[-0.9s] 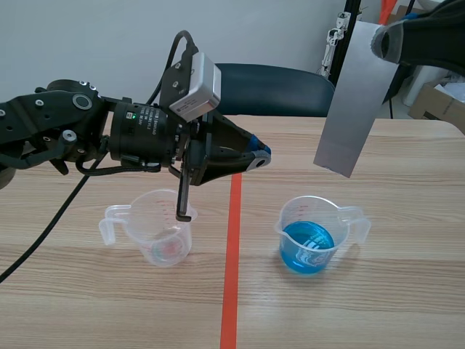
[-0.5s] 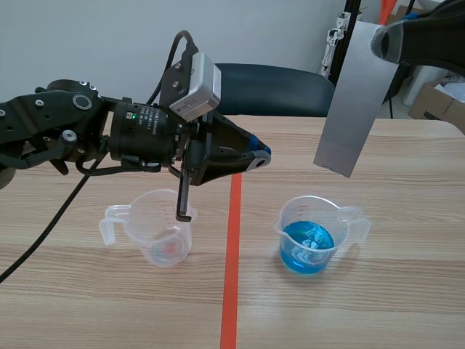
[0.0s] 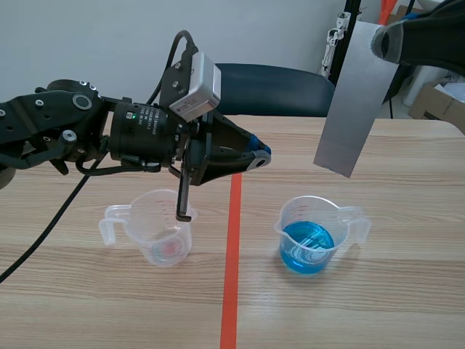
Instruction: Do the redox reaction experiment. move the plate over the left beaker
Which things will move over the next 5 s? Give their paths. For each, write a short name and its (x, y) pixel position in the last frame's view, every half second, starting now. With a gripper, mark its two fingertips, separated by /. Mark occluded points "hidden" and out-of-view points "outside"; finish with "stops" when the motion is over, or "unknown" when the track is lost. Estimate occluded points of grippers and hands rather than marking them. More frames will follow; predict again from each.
metal plate with red tag: (357, 96) (357, 96) (357, 96) (357, 96) (342, 95) (318, 94) (294, 93) (231, 99) (173, 101) (129, 151) (115, 140)
robot's left gripper: (264, 157)/(264, 157) (264, 157)/(264, 157) (264, 157)/(264, 157) (264, 157)/(264, 157) (249, 160)/(249, 160) (147, 198)/(147, 198) (69, 243)/(69, 243) (16, 279)/(23, 287) (9, 310)/outside (23, 290)/(100, 326) (38, 283)/(111, 315)
robot's right gripper: (388, 40)/(388, 40) (388, 40)/(388, 40) (388, 40)/(388, 40) (388, 40)/(388, 40) (388, 40)/(388, 40) (362, 44)/(363, 44) (310, 44)/(311, 43) (238, 58)/(239, 58) (170, 53)/(171, 53) (119, 111)/(120, 111) (105, 98)/(106, 98)

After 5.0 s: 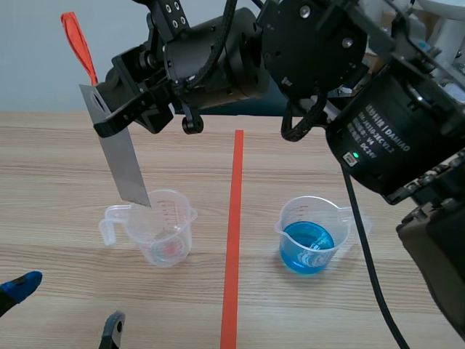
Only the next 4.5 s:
metal plate with red tag: (115, 140) (117, 131) (116, 127) (111, 131) stops
robot's left gripper: (38, 283)/(111, 315) (47, 293)/(117, 324) (36, 289)/(108, 315) stops
robot's right gripper: (105, 98)/(106, 98) (108, 86)/(109, 85) (107, 85)/(108, 84) (100, 89)/(101, 88) stops

